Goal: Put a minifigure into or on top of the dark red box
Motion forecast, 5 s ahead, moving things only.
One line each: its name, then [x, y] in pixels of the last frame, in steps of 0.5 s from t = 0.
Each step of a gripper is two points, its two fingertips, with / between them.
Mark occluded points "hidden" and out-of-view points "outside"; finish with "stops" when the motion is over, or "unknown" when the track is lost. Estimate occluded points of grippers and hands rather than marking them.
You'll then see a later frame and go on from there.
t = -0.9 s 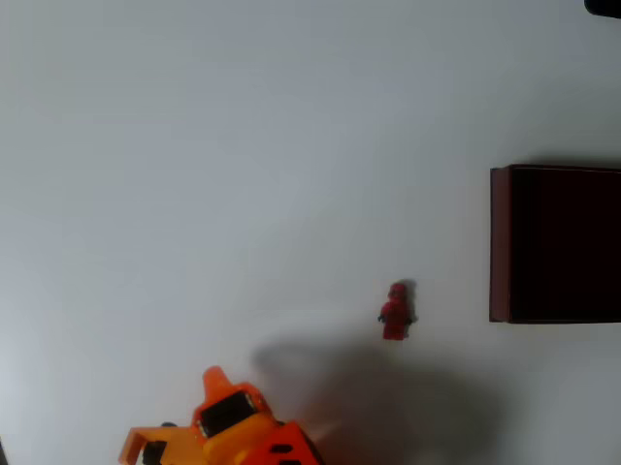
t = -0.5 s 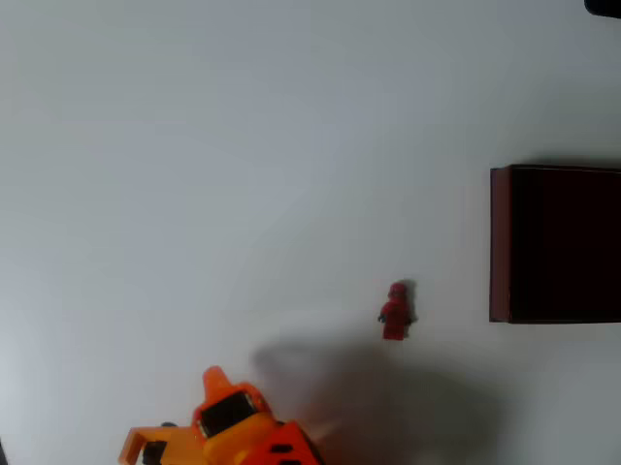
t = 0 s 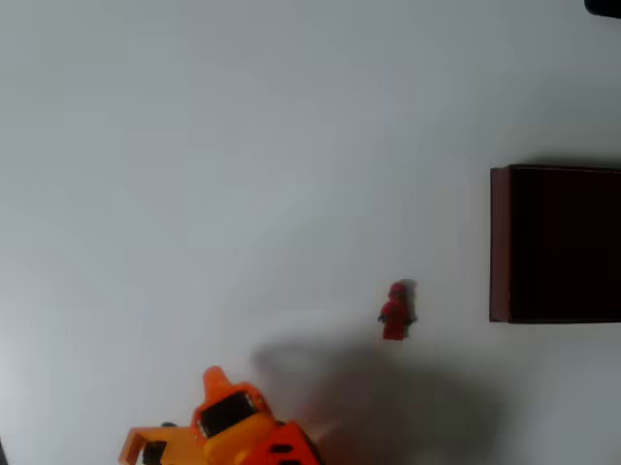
gripper: [217, 374]/[217, 374] [215, 376]/[215, 363] [215, 376]/[243, 349] [287, 367]/[336, 359] [345, 346]/[386, 352] [364, 328]/[403, 335] [372, 338]/[412, 342] [368, 340]/[406, 345] [373, 334]/[408, 338] [386, 336]/[417, 341] [383, 335]/[405, 338]

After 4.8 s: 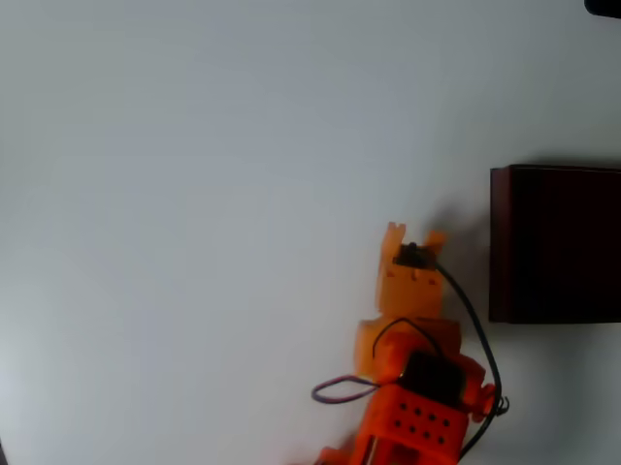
gripper: [384, 334]/[414, 338] [379, 334]/[391, 336] [399, 327]/[410, 327] [513, 306]/[525, 305] [565, 277]/[577, 274] [534, 283]/[549, 277] [383, 303]/[383, 303] [271, 341]/[271, 341] [236, 347]/[236, 347] [227, 370]/[227, 370] [221, 373]/[221, 373]

